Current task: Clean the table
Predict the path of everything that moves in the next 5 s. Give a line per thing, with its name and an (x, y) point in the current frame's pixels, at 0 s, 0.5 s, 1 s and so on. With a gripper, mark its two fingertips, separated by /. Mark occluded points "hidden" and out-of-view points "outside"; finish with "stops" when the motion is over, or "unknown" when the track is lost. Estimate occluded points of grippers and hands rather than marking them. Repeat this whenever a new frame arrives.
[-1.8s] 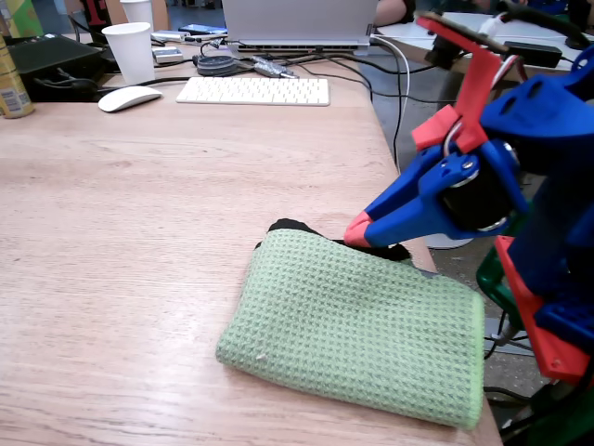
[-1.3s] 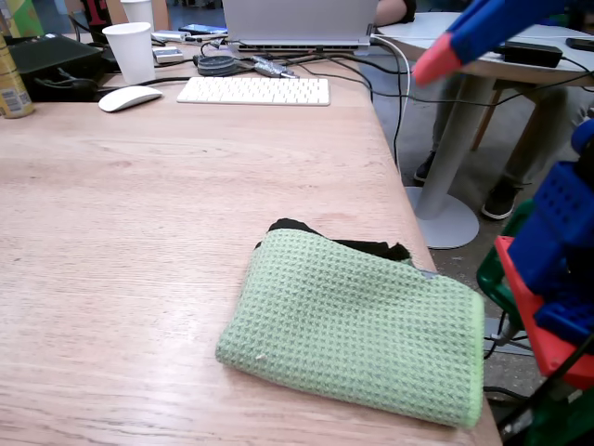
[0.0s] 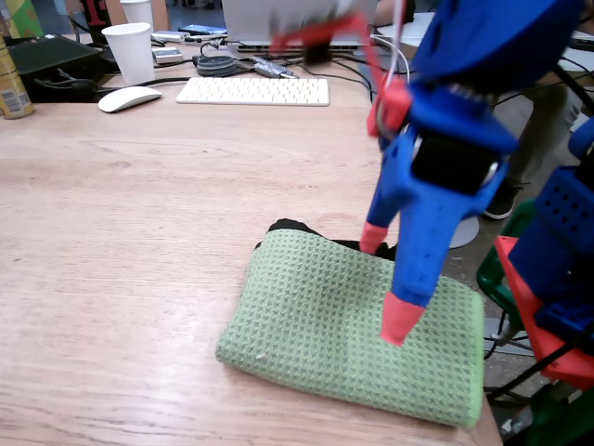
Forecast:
green folded cloth: (356, 321) (352, 298) (347, 274) (350, 233) (363, 166) (306, 253) (249, 340) (239, 254) (229, 168) (219, 82) (145, 218)
blue gripper with red tips: (391, 342)/(367, 251) (379, 311)/(364, 248) (367, 280)/(361, 244) (362, 235)/(363, 222) (372, 170)/(374, 160) (319, 252)/(321, 235) (266, 334)/(268, 310) (255, 249)/(258, 230) (243, 165)/(248, 150) (232, 81)/(238, 70) (159, 203)/(169, 186)

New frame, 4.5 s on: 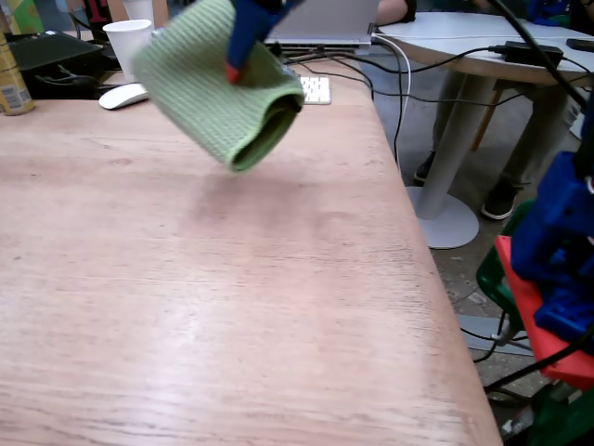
green folded cloth: (219, 82) (145, 218) (71, 354) (111, 320) (226, 172) (294, 95) (330, 65) (319, 110) (342, 187) (363, 276) (368, 319)
blue gripper with red tips: (232, 81)/(238, 70) (159, 203)/(169, 186) (85, 325)/(101, 303) (124, 297)/(138, 279) (238, 171)/(246, 161) (304, 99)/(308, 94) (338, 65)/(341, 60) (333, 105)/(336, 96) (358, 179)/(360, 169) (378, 263)/(382, 239) (375, 286)/(379, 257)

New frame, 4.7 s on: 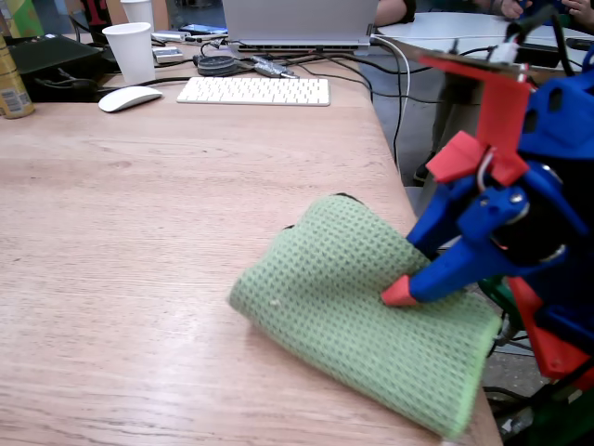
green folded cloth: (368, 314) (369, 322) (370, 329) (371, 336) stops
blue gripper with red tips: (383, 299)/(388, 266) (370, 277)/(374, 251) (357, 255)/(360, 237) (343, 232)/(345, 223) stops

